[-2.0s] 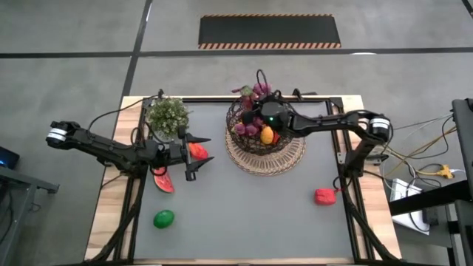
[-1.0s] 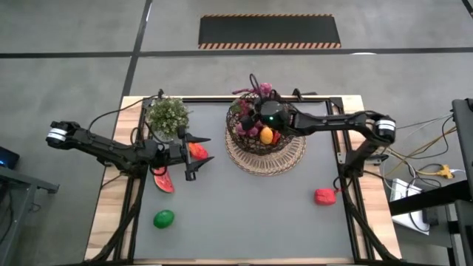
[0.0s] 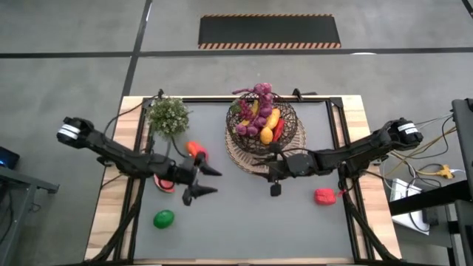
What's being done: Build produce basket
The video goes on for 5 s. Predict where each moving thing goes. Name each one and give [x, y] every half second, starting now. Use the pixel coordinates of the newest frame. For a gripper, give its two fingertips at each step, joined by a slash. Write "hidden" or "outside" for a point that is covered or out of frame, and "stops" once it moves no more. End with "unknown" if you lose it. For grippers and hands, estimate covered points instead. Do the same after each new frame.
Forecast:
green lime: [163, 219] [163, 219] [163, 219] [163, 219] hidden hidden hidden hidden hidden hidden [226, 183]
robot's left gripper: [222, 176]/[218, 189] [216, 182]/[219, 193] [195, 207]/[202, 216] [170, 218]/[179, 229] [157, 217]/[165, 228] [154, 215]/[162, 226] [154, 214]/[162, 226] [159, 212]/[167, 223] [162, 215]/[167, 223] [206, 190]/[210, 201] [223, 177]/[226, 189]
robot's right gripper: [252, 171]/[252, 166] [253, 172]/[253, 166] [254, 172]/[254, 167] [254, 172]/[254, 167] [254, 172]/[254, 166] [254, 172]/[254, 166] [254, 172]/[254, 167] [254, 172]/[253, 167] [254, 172]/[254, 167] [252, 178]/[251, 173] [239, 187]/[237, 173]

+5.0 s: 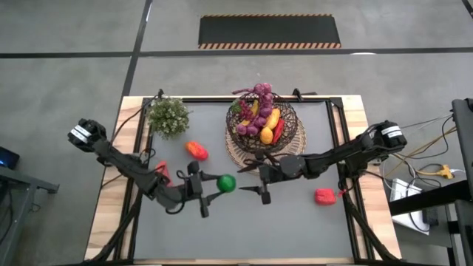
green lime: [226, 183] [230, 174] [232, 174] [236, 167] [252, 137] hidden hidden hidden [281, 112] stops
robot's left gripper: [223, 177]/[226, 189] [227, 169]/[231, 180] [227, 167]/[232, 182] [223, 161]/[227, 180] [213, 156]/[217, 174] [212, 156]/[217, 174] [212, 156]/[217, 174] [212, 156]/[217, 174] [212, 156]/[217, 174] [224, 180]/[225, 197] [230, 182]/[232, 199]
robot's right gripper: [239, 187]/[237, 173] [236, 182]/[235, 165] [236, 179]/[235, 168] [238, 174]/[238, 164] [253, 143]/[257, 134] [277, 117]/[283, 111] [282, 113]/[288, 108] [282, 115]/[288, 108] [279, 112]/[289, 103] [259, 130]/[264, 120] [256, 180]/[254, 169]

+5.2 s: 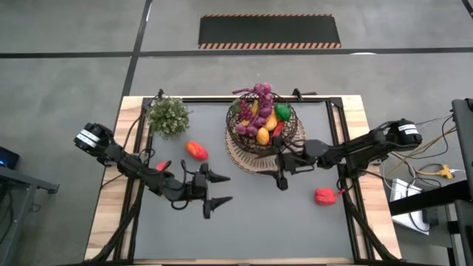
watermelon slice: [163, 178] [163, 178] [163, 178] [163, 178] hidden hidden hidden [174, 178] [177, 178] [179, 178] [193, 175]
robot's left gripper: [230, 180]/[232, 197] [229, 172]/[233, 188] [229, 170]/[233, 186] [203, 171]/[215, 176] [156, 176]/[171, 176] [158, 178]/[174, 178] [165, 182]/[181, 184] [165, 183]/[178, 184] [169, 183]/[176, 184] [171, 182]/[175, 183] [179, 174]/[184, 175]

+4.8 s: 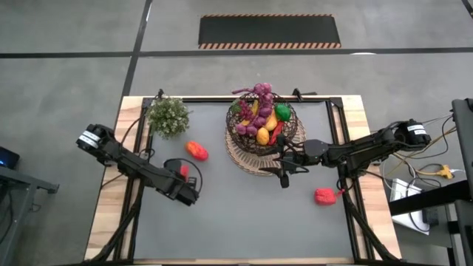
watermelon slice: [181, 178] [211, 170] [236, 159] [228, 172] [223, 181] [222, 184] [222, 181] [222, 180] [223, 181] [233, 184] [242, 185]
robot's left gripper: [173, 179]/[177, 180] [202, 165]/[206, 167] [226, 152]/[229, 156] [240, 153]/[244, 157] [238, 170]/[241, 174] [224, 187]/[227, 191] [225, 186]/[227, 190] [216, 174]/[225, 181] [219, 178]/[225, 183] [228, 179]/[229, 180] [248, 184]/[249, 185]
robot's right gripper: [258, 168]/[257, 156] [258, 167]/[257, 155] [255, 164]/[254, 150] [255, 161]/[255, 148] [256, 161]/[256, 150] [255, 165]/[255, 154] [254, 167]/[255, 156] [255, 168]/[255, 157] [255, 168]/[255, 157] [255, 168]/[255, 157] [249, 183]/[245, 166]

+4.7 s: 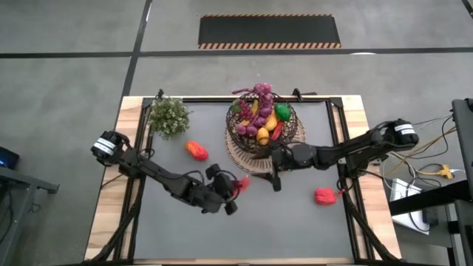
watermelon slice: [239, 186] [244, 185] [248, 175] [253, 163] [257, 150] [263, 144] [269, 140] stops
robot's left gripper: [241, 183]/[241, 184] [249, 182]/[249, 183] [249, 179]/[250, 181] [246, 175]/[249, 184] [234, 174]/[237, 184] [230, 175]/[232, 186] [226, 174]/[228, 185] stops
robot's right gripper: [251, 173]/[250, 159] [248, 182]/[245, 166] [248, 179]/[247, 175] [249, 181]/[248, 177] [253, 159]/[253, 155] [266, 126]/[267, 122] [270, 130]/[271, 127] [265, 134]/[267, 129] [264, 136]/[267, 128] [262, 131]/[266, 123] [259, 149]/[261, 139]

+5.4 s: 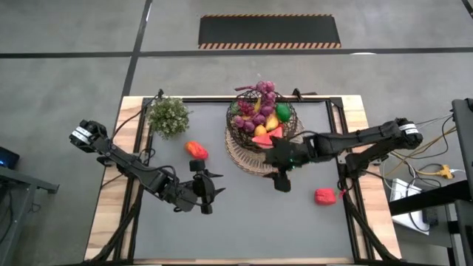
red-orange mango: [197, 151] [197, 151] [197, 151] [197, 151] [197, 151] [196, 151] [195, 152] [198, 151] [205, 150] [214, 145] [225, 135]
robot's left gripper: [223, 176]/[225, 187] [219, 178]/[220, 189] [211, 184]/[211, 196] [202, 188]/[203, 201] [199, 187]/[200, 199] stops
robot's right gripper: [263, 175]/[263, 164] [248, 181]/[248, 169] [223, 177]/[222, 166] [204, 164]/[206, 149] [192, 155]/[198, 140] [197, 152]/[203, 138] [197, 154]/[203, 141] [198, 158]/[200, 150] [204, 167]/[205, 158] [225, 148]/[226, 138] [236, 155]/[238, 146]

